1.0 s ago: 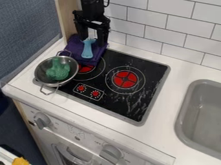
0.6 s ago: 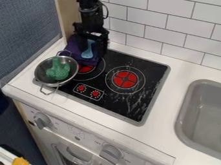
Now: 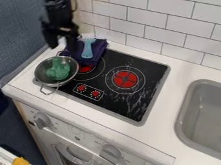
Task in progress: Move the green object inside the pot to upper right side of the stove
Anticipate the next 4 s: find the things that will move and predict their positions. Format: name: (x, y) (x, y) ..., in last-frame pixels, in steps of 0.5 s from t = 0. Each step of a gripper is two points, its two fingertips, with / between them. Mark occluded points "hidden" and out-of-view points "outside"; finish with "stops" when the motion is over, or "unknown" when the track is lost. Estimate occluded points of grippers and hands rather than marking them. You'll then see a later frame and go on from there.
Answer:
green toy broccoli: (58, 70) (58, 70) (59, 72) (95, 60) (131, 48) (141, 56) (147, 62) (146, 64) (146, 64)
black robot gripper: (53, 48)/(72, 52) (49, 61)/(68, 67) (54, 66)/(64, 71) (90, 54)/(99, 58) (127, 42)/(135, 46) (137, 51)/(145, 55) (142, 57)/(153, 64) (136, 52)/(153, 64) (127, 33)/(146, 44)

